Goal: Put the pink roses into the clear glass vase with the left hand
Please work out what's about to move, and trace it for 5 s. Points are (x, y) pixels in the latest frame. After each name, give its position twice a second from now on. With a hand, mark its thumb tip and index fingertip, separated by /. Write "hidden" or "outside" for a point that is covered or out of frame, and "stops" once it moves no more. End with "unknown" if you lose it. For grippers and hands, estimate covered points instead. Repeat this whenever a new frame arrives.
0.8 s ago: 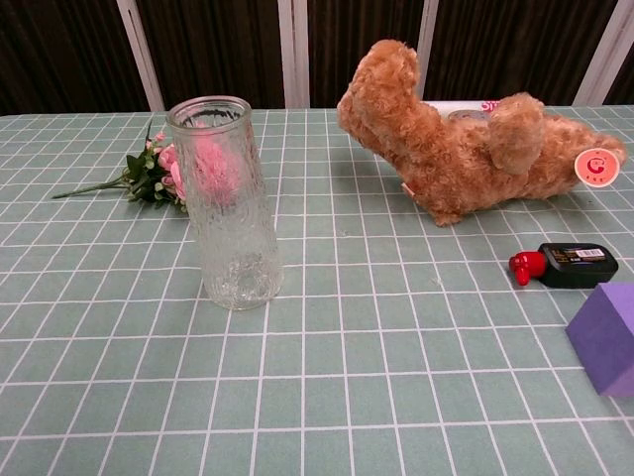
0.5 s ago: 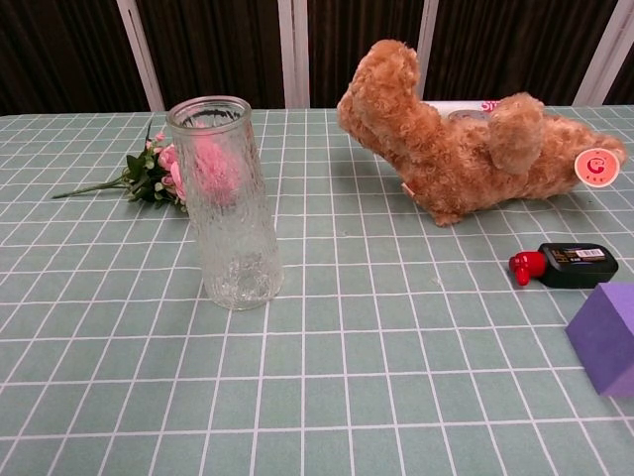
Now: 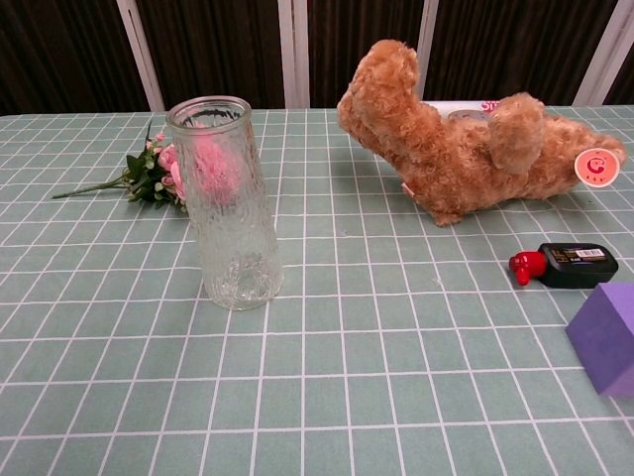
pink rose bouquet: (166, 173) (166, 173) (166, 173) (166, 173) (166, 173) (166, 173) (166, 173) (168, 173) (166, 169) (149, 132) (71, 14)
left robot hand: outside outside outside (80, 173)/(107, 87) (96, 183)/(117, 103) (129, 194)/(151, 119) (168, 201)/(193, 132) (175, 199)/(195, 144) (176, 193)/(186, 148) (149, 159)/(160, 104) outside

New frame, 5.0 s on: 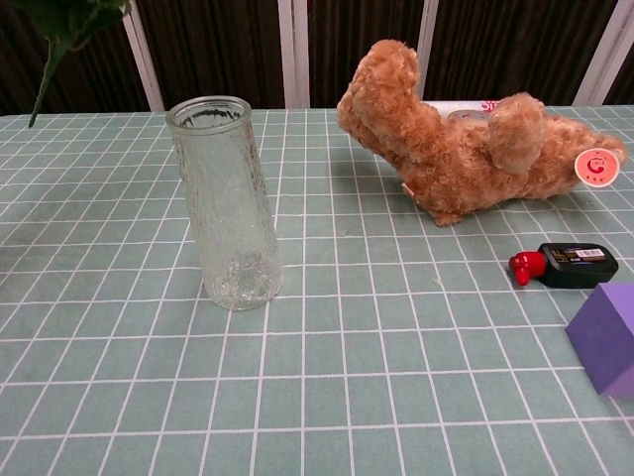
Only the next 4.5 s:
pink rose bouquet: (71, 14) (138, 7) (204, 16) (209, 24) (202, 27) (195, 36) (189, 64) stops
left robot hand: outside outside outside outside outside outside (176, 37)/(168, 13) (79, 39)/(63, 10) outside outside

